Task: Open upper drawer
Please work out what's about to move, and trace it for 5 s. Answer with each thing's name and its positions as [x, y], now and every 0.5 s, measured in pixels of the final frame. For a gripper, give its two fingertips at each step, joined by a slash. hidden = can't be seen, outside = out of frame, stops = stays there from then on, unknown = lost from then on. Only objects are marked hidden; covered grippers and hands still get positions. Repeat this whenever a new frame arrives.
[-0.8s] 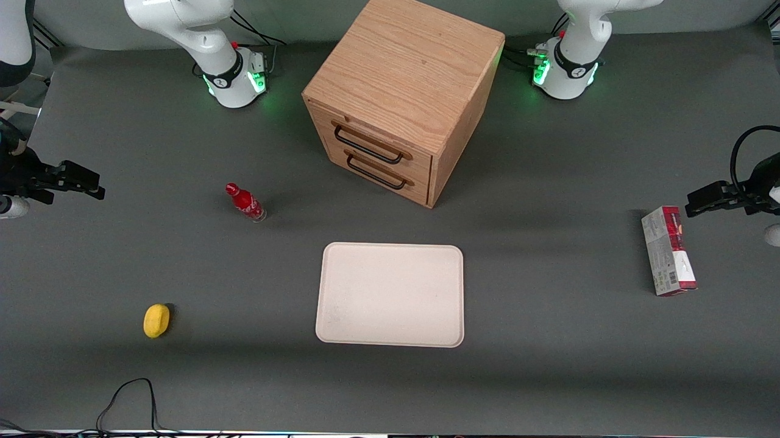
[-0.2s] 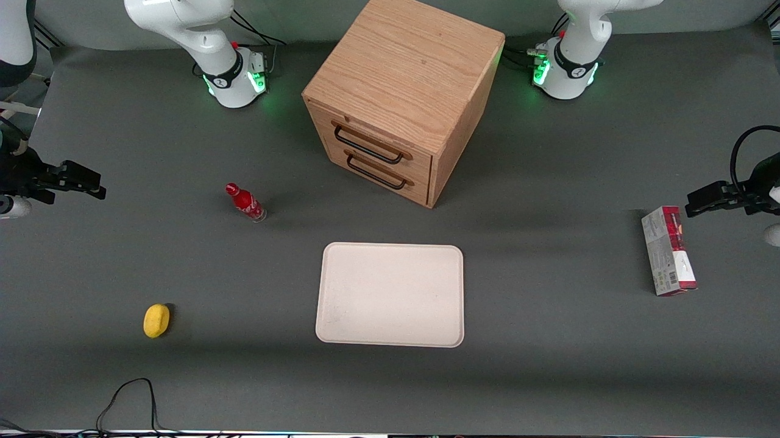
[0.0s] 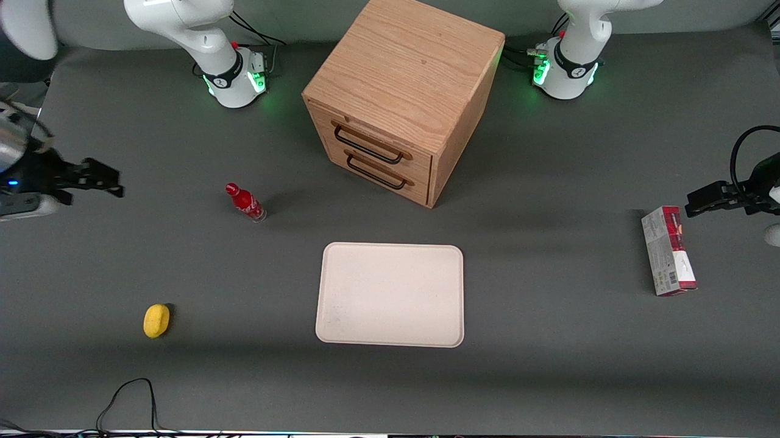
wooden upper drawer with black handle: [396, 103] [396, 103] [396, 103] [396, 103] [396, 103] [396, 103] [396, 103] [395, 106] [389, 114] [379, 130] [368, 148]
gripper: [75, 201]/[122, 194] [210, 195]/[254, 173] [302, 176]/[336, 148] [328, 162]/[356, 129] [334, 167]/[356, 132] [343, 173]/[364, 140] [343, 178]/[364, 146] [343, 181]/[363, 150] [342, 191]/[363, 160] [328, 218]/[349, 186] [310, 237]/[333, 205]

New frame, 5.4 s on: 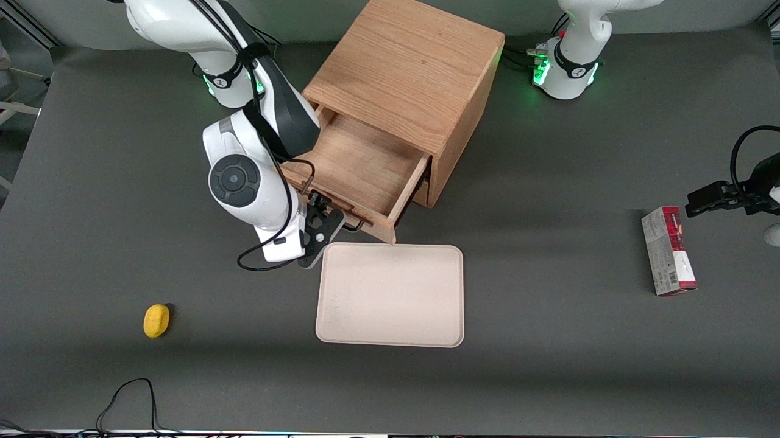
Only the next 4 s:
wooden upper drawer with black handle: [361, 161] [354, 171] [349, 180] stops
gripper: [301, 248]/[324, 216] [291, 262]/[315, 230] [287, 270]/[312, 238] [275, 268]/[303, 235] [188, 254]/[232, 229] [99, 227]/[148, 215] [60, 224]/[108, 220] [49, 210]/[95, 206] [46, 209]/[94, 206]

